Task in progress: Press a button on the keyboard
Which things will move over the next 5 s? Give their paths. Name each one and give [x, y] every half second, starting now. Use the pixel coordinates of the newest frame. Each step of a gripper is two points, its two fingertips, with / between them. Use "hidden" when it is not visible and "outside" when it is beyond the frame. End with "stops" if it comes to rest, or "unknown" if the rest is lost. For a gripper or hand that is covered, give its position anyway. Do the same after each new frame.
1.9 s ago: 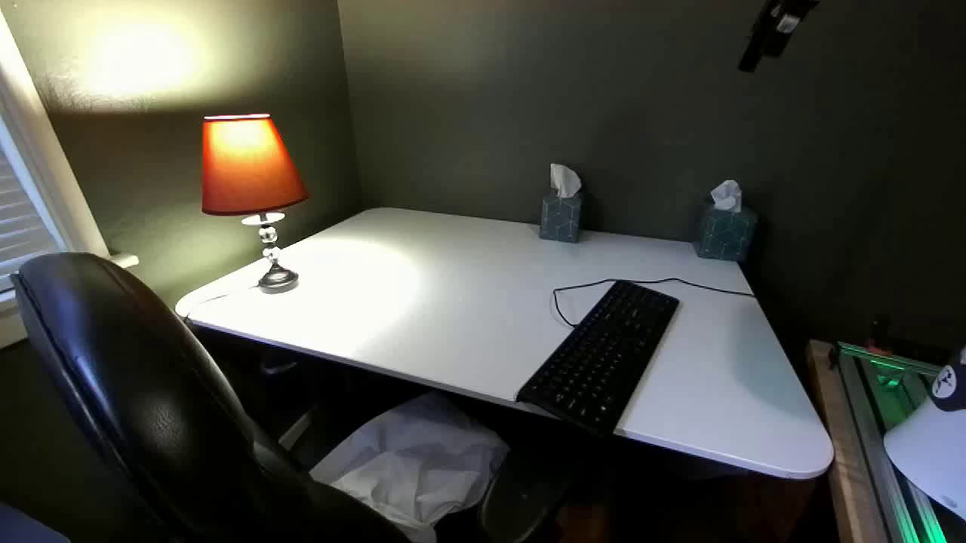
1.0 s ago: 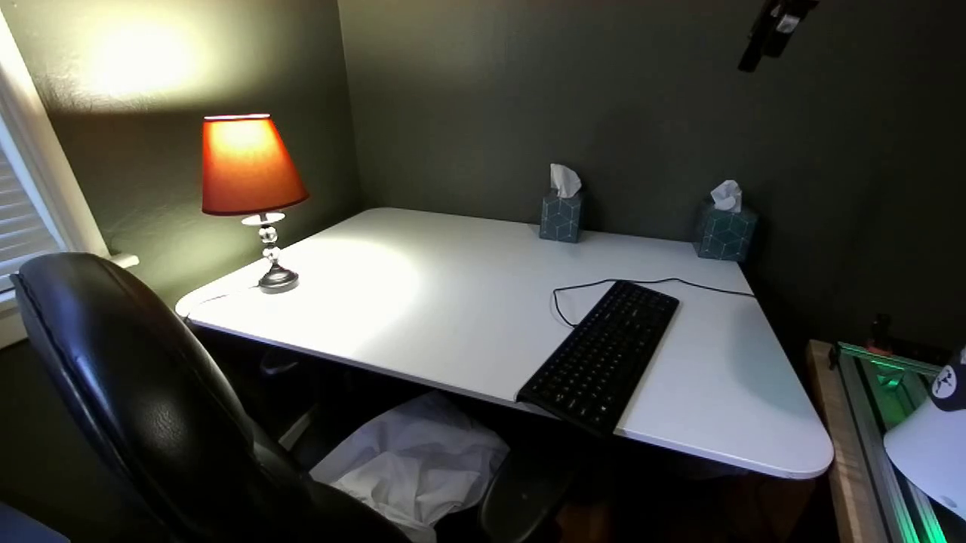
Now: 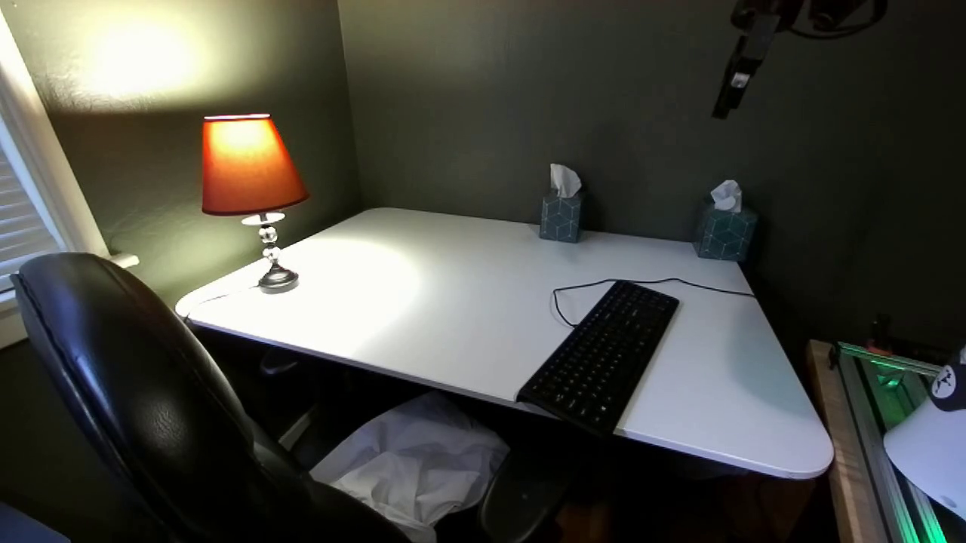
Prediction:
gripper: [718, 119]/[728, 110] [709, 158]/[708, 154] [695, 186]/[683, 183] [687, 207]/[670, 207] [687, 212]/[669, 212] [684, 217]/[664, 219] [681, 234]/[658, 239] [677, 256]/[660, 261] [669, 267]/[667, 268] [668, 273]/[668, 273] [668, 278]/[668, 278]

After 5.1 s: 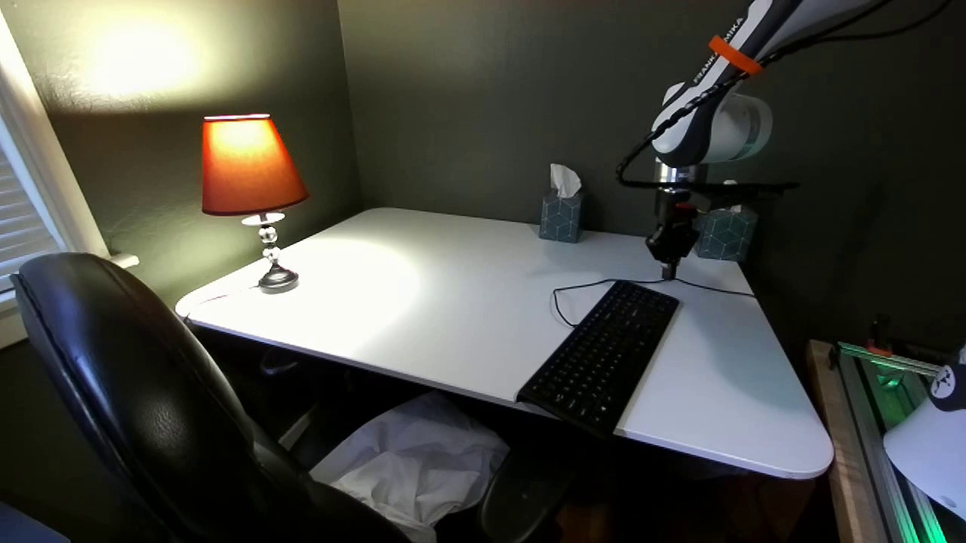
gripper: [668, 279]/[668, 279] [668, 286]/[668, 286] [667, 292]/[667, 292] [665, 295]/[665, 295] [662, 298]/[662, 298] stops

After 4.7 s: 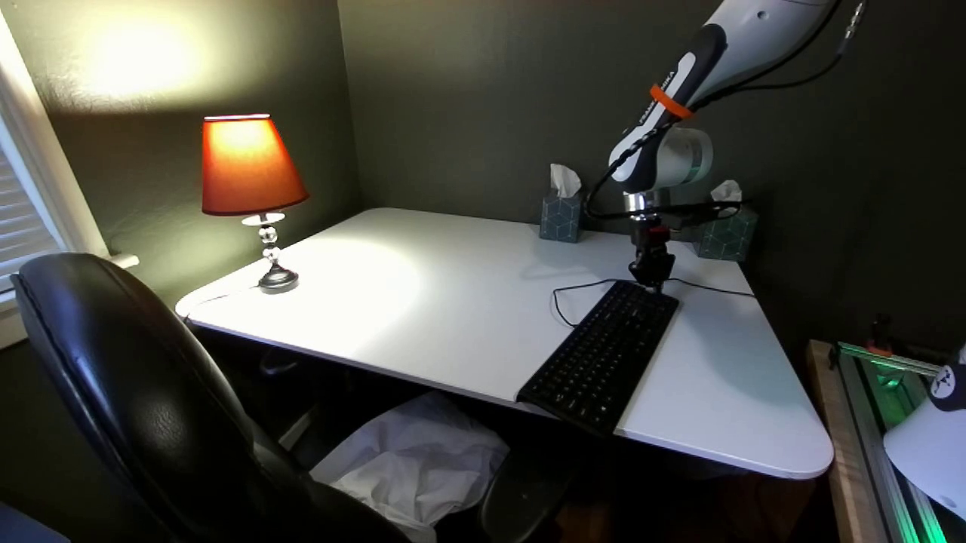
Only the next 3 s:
gripper: [656, 303]/[656, 303] [656, 302]/[656, 302] [657, 298]/[657, 298] [659, 291]/[658, 292] [667, 279]/[654, 285] [671, 263]/[651, 271] [671, 250]/[650, 259]

